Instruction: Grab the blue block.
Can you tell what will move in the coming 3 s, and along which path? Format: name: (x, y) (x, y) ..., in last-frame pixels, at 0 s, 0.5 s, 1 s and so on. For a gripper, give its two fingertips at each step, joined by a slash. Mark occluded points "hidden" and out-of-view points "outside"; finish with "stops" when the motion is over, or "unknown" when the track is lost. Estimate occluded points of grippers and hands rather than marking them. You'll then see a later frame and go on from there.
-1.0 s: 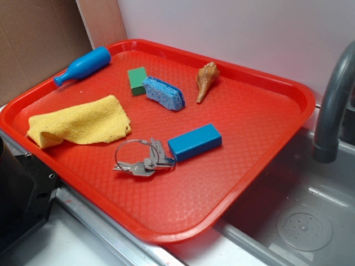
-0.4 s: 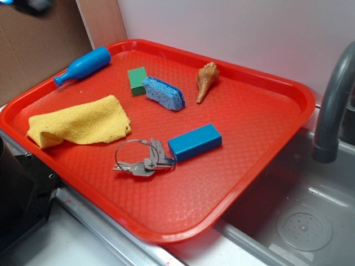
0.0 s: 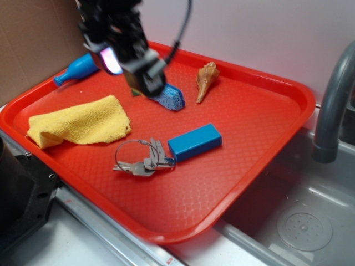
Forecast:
blue rectangular block: (195, 142) (195, 142) (195, 143) (181, 136) (135, 75) (82, 20) (75, 7)
robot's right gripper: (123, 75)/(152, 91) (164, 116)/(190, 142) (190, 139)/(210, 165) (184, 139)/(199, 160) (134, 62)/(148, 79) (87, 19)/(108, 30) (70, 0)/(96, 8)

